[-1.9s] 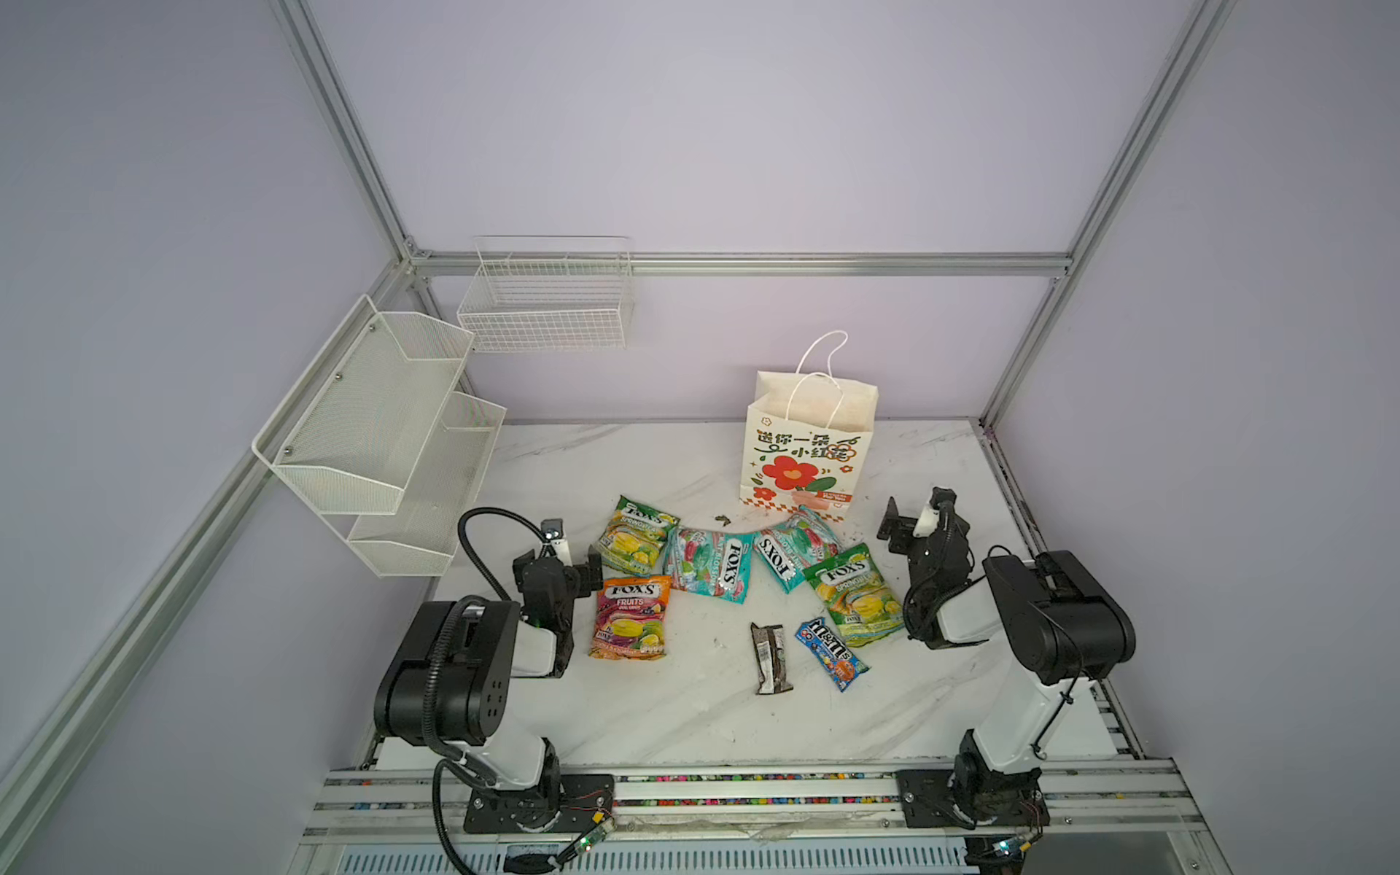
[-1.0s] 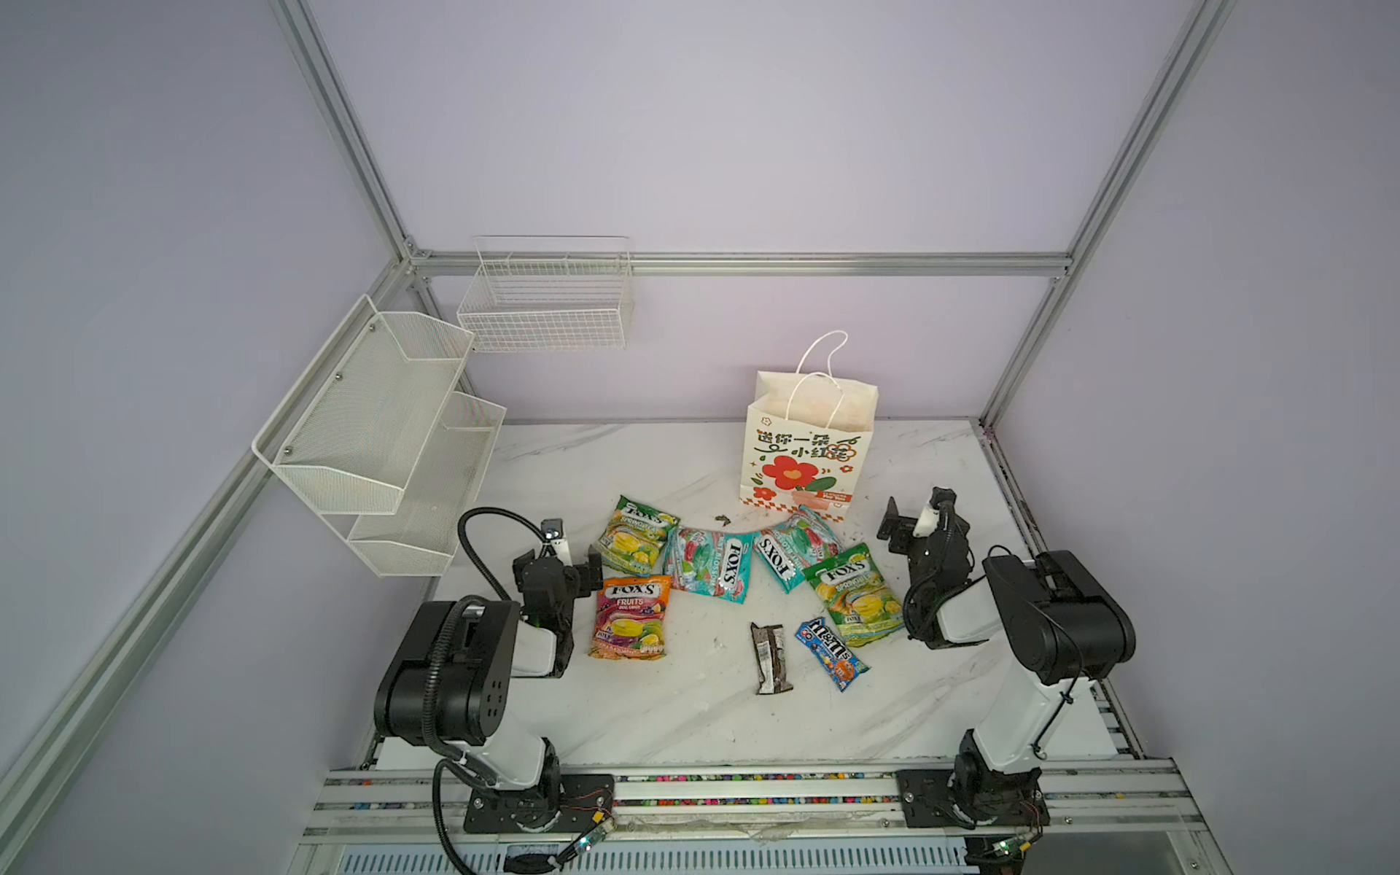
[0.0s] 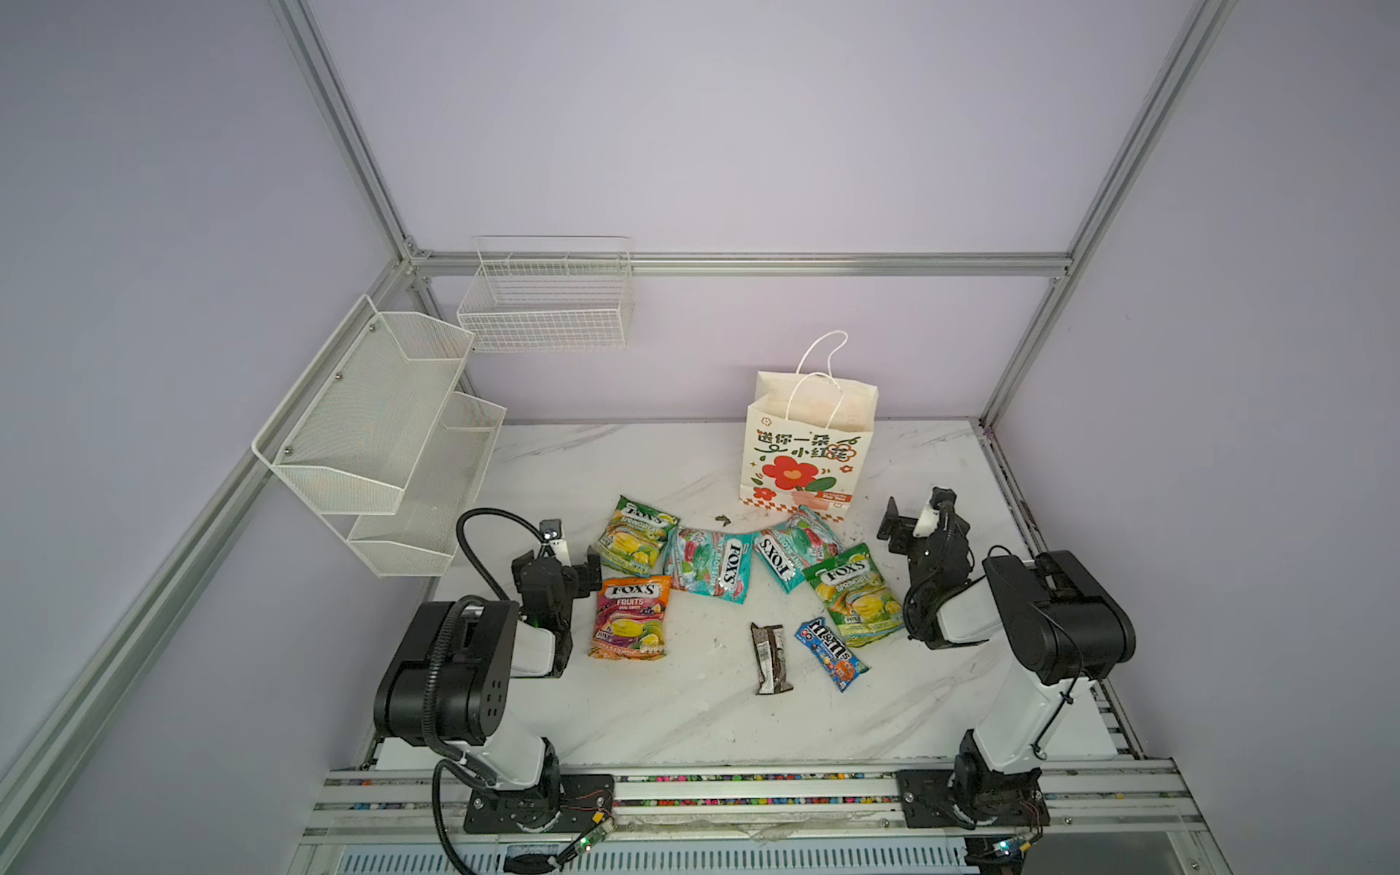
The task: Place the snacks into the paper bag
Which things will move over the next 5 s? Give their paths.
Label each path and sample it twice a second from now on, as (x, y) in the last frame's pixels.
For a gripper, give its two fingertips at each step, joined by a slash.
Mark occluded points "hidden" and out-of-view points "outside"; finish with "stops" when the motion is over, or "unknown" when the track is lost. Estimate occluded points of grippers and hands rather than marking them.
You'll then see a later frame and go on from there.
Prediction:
white paper bag with red flower print: (807, 442) (807, 442) (807, 442) (807, 442) (807, 442) (807, 442) (807, 442) (801, 440) (784, 432) (753, 484) (731, 525)
robot's left gripper: (535, 551)/(588, 548) (527, 533)/(585, 526) (559, 528)/(614, 515) (604, 565)/(651, 554) (584, 585)/(634, 575) (569, 586)/(622, 576) (567, 587)/(619, 577) (567, 587)/(618, 577) (567, 577)/(615, 564) (569, 556)/(616, 542) (582, 519)/(627, 510)
robot's right gripper: (892, 500)/(943, 507) (897, 480)/(952, 483) (930, 448)/(981, 469) (916, 397)/(975, 409) (851, 386)/(901, 383) (817, 395)/(856, 388) (816, 400)/(843, 395) (816, 398)/(818, 398) (790, 393)/(792, 393) (771, 388)/(773, 387) (738, 443)/(740, 443)

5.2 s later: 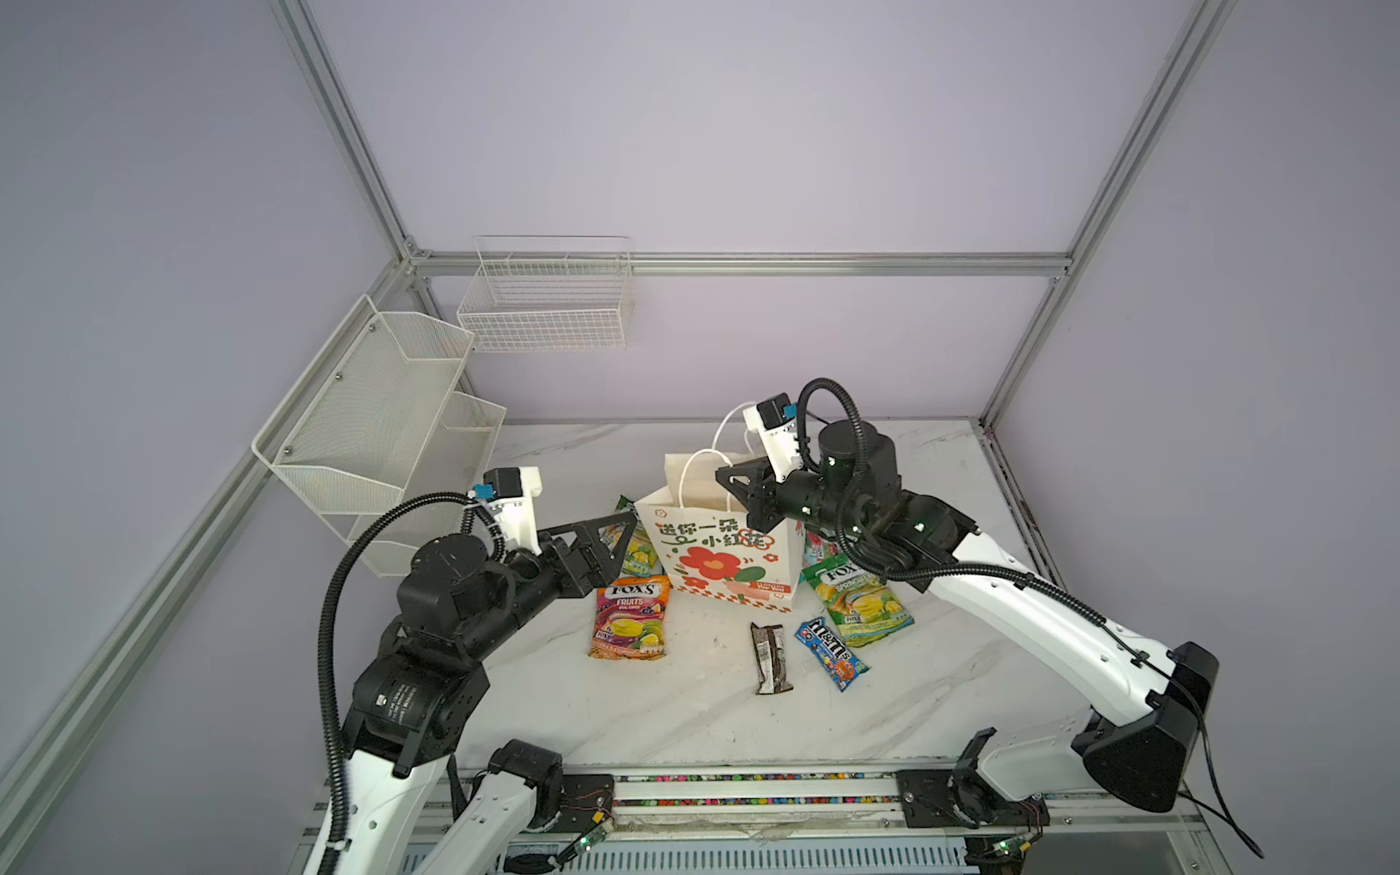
white paper bag with red flower print: (726, 532) (721, 555) (717, 552) (717, 556) (715, 556) stops
robot's left gripper: (592, 524)/(635, 516) (636, 551)/(680, 540) (644, 551)/(690, 540) (640, 556)/(686, 545) (637, 555)/(683, 544) (633, 555)/(678, 545) (615, 589)/(662, 580) (636, 597)/(685, 589) (660, 587)/(714, 579) (649, 570)/(703, 554) (625, 560)/(672, 540)
robot's right gripper: (716, 476)/(718, 475) (686, 530)/(702, 516) (687, 531)/(720, 505) (695, 502)/(732, 473) (738, 486)/(780, 463) (714, 493)/(738, 478) (711, 472)/(713, 471) (713, 456)/(716, 455) (730, 452)/(732, 453) (717, 485)/(719, 485) (718, 489)/(720, 489)

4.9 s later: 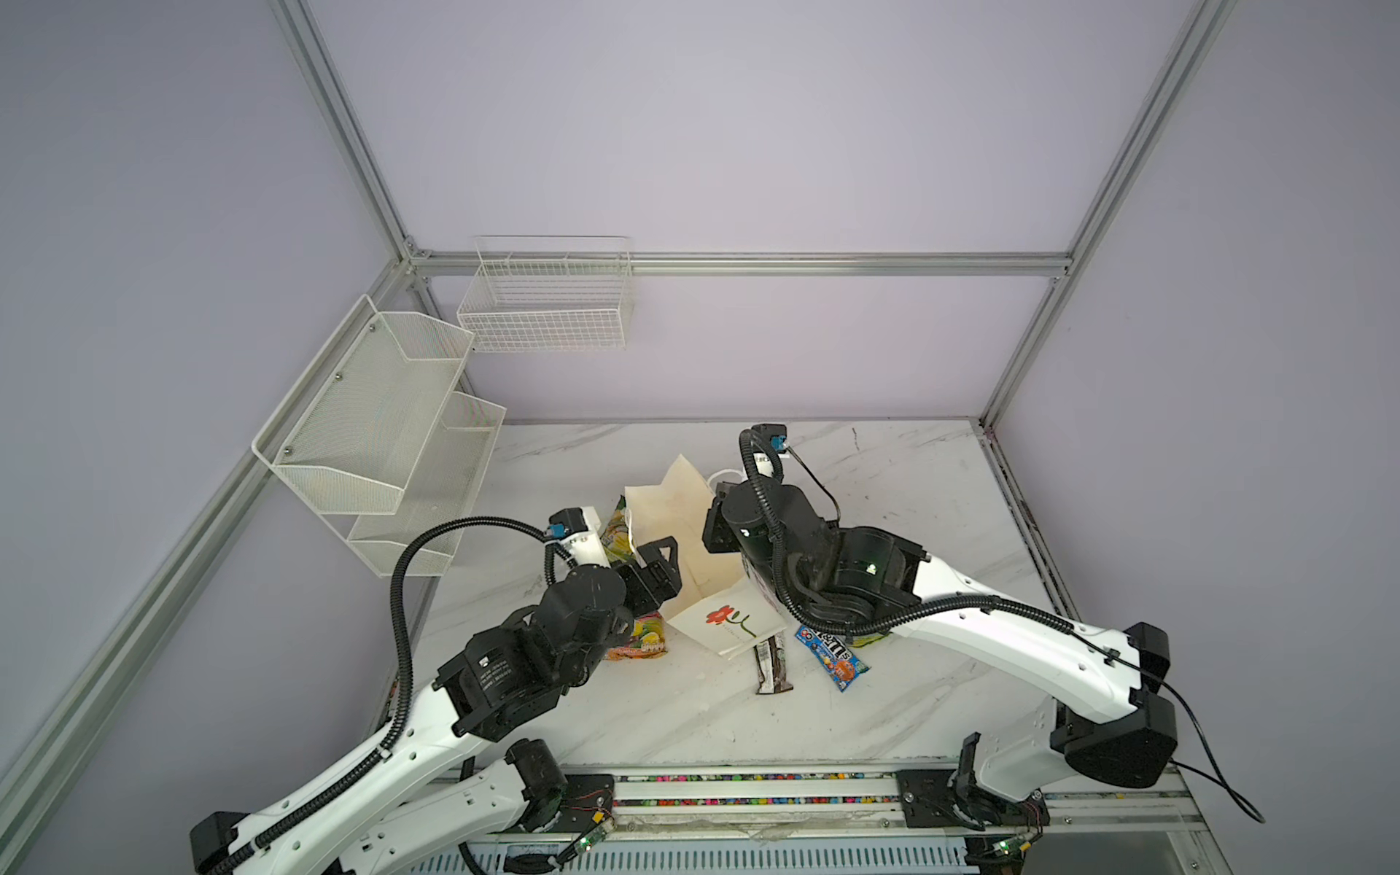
white paper bag with red flower print: (704, 556) (705, 558) (701, 560) (696, 556) (688, 547) (675, 537) (668, 562) (665, 570) stops
robot's left gripper: (625, 562)/(674, 541) (632, 553)/(667, 535) (650, 559)/(677, 547) (657, 559)/(659, 558) (649, 553)/(651, 553) (630, 531)/(632, 531) (625, 537)/(634, 535) (621, 541)/(640, 539) (627, 543)/(636, 542) (626, 543)/(628, 542) (616, 544)/(645, 542)
robot's right gripper: (718, 488)/(720, 488) (716, 501)/(718, 501) (712, 509)/(714, 508) (715, 511)/(717, 511) (718, 513)/(720, 513) (705, 523)/(708, 522) (689, 530)/(692, 529) (684, 534)/(685, 533) stops

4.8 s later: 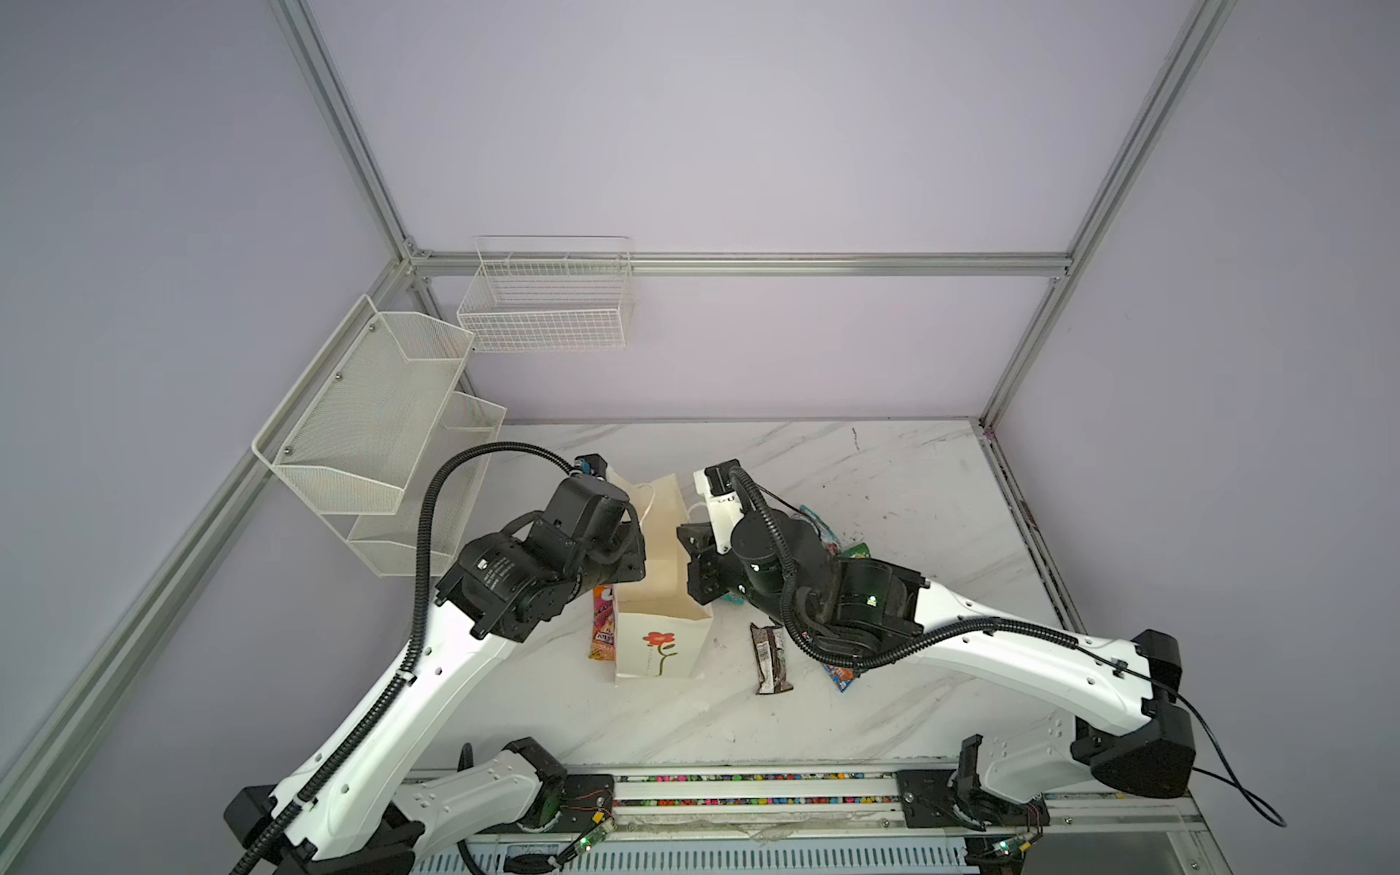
white paper bag with red flower print: (663, 575) (663, 577) (672, 576) (670, 574) (667, 574) (668, 574) (671, 565) (686, 582) (694, 602) (697, 620) (703, 618)
robot's left gripper: (613, 544)/(644, 541) (622, 538)/(642, 537) (613, 545)/(651, 543) (616, 543)/(640, 541) (626, 544)/(628, 544) (629, 541)/(631, 541) (647, 522)/(656, 523) (668, 524)/(681, 527) (681, 528)/(701, 537) (682, 527)/(710, 540) (680, 538)/(712, 552)
robot's right gripper: (678, 533)/(680, 532) (679, 534)/(681, 533) (693, 531)/(695, 530) (702, 530)/(705, 529) (703, 531)/(705, 530) (697, 533)/(716, 526) (706, 533)/(726, 525) (713, 539)/(731, 530) (710, 554)/(727, 543) (711, 557)/(733, 540) (703, 554)/(735, 526)

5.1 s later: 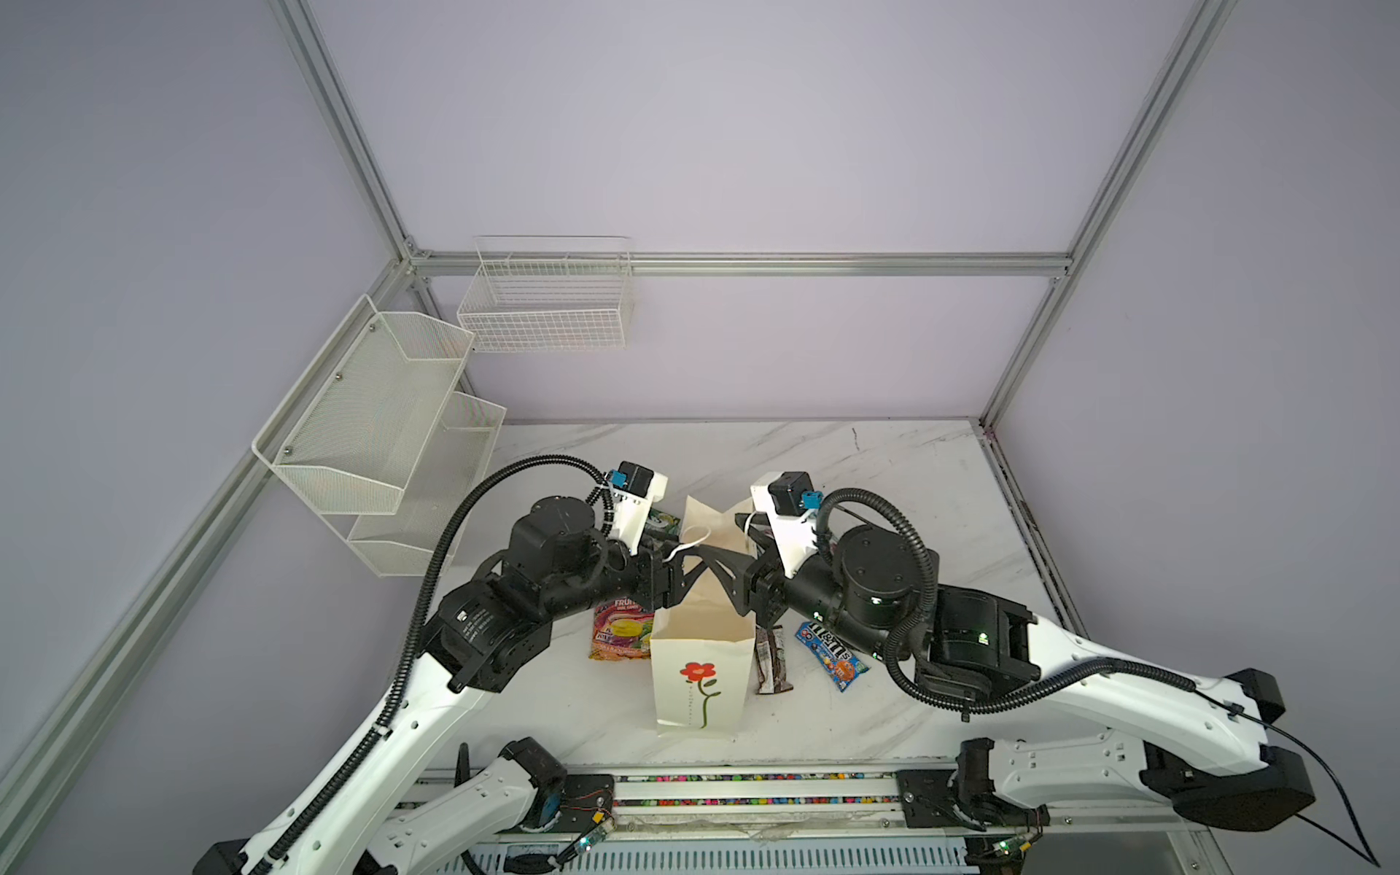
white paper bag with red flower print: (704, 617) (739, 613) (720, 612) (720, 610) (719, 610) (713, 609) (707, 608) (693, 588) (662, 555) (623, 522) (592, 520)
robot's left gripper: (680, 540)/(712, 555) (675, 550)/(707, 564) (651, 564)/(704, 580) (626, 570)/(681, 578) (644, 579)/(672, 583) (657, 583)/(664, 584) (660, 584)/(664, 584) (660, 581)/(661, 581) (624, 516)/(626, 516) (577, 501)/(579, 501) (543, 501)/(545, 501)
robot's right gripper: (699, 550)/(733, 521) (678, 545)/(714, 513) (708, 544)/(731, 527) (713, 545)/(733, 531) (717, 542)/(736, 529) (721, 540)/(740, 527) (721, 539)/(742, 526) (710, 549)/(762, 516) (758, 538)/(816, 505) (773, 530)/(832, 515) (734, 554)/(783, 547)

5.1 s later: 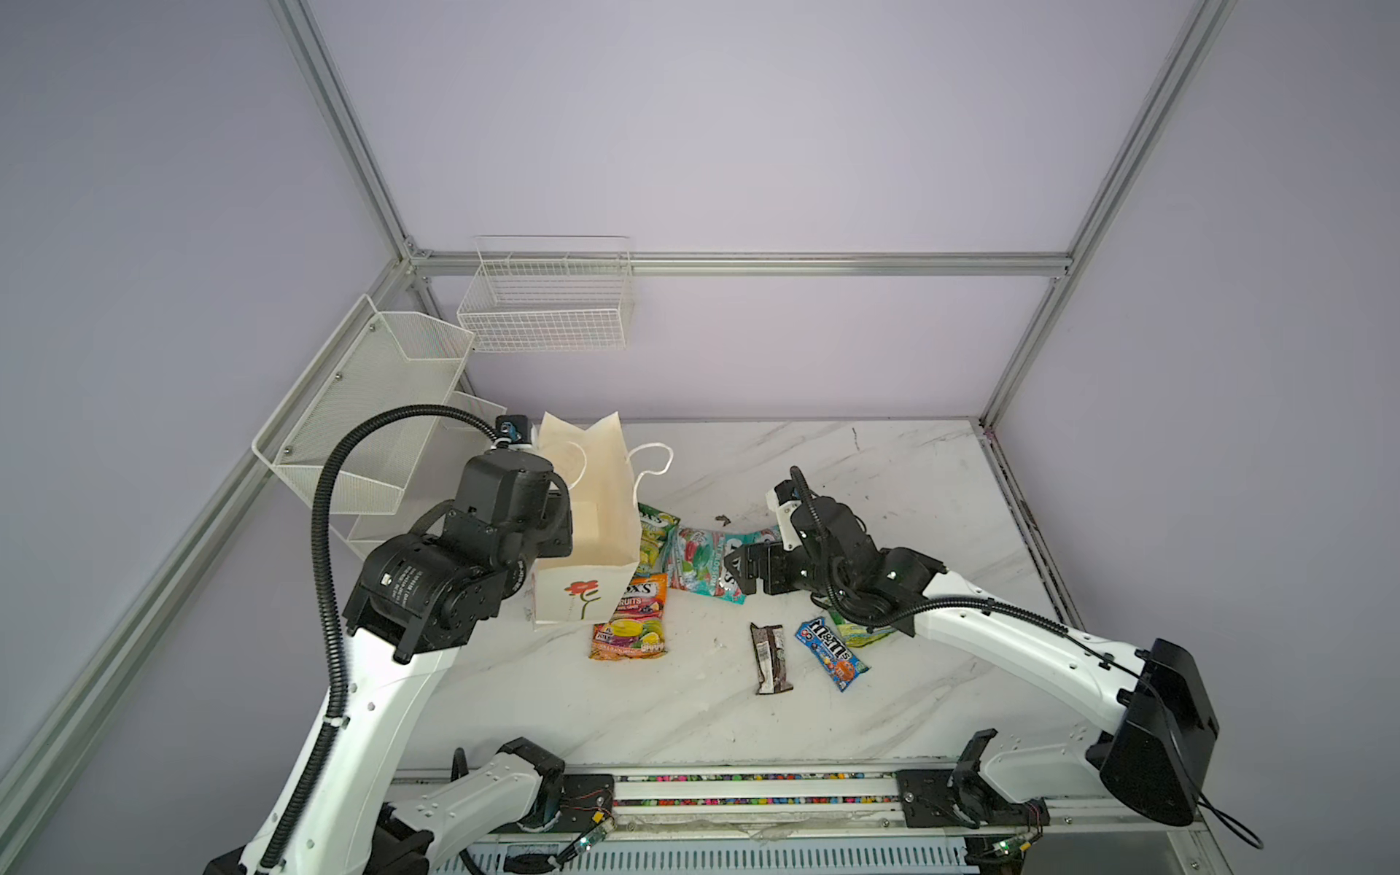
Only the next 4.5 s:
white paper bag with red flower print: (586, 521) (581, 544) (575, 562) (575, 577) (575, 584) (584, 584) (593, 593) stops
orange Fox's candy packet: (632, 617) (632, 617) (632, 617) (632, 617) (634, 615) (652, 602) (689, 539) (728, 481) (704, 431) (643, 505)
robot's left gripper: (539, 502)/(541, 502) (539, 522)/(541, 522) (528, 536)/(530, 536) (533, 551)/(535, 551) (535, 556)/(537, 556) (543, 557)/(544, 557) (556, 567)/(558, 567) stops
robot's right gripper: (725, 562)/(773, 556) (681, 604)/(718, 598) (648, 624)/(680, 617) (642, 627)/(667, 623) (650, 619)/(652, 619) (663, 601)/(664, 601) (694, 555)/(696, 554) (730, 487)/(732, 486) (699, 439)/(701, 438) (641, 501)/(643, 499)

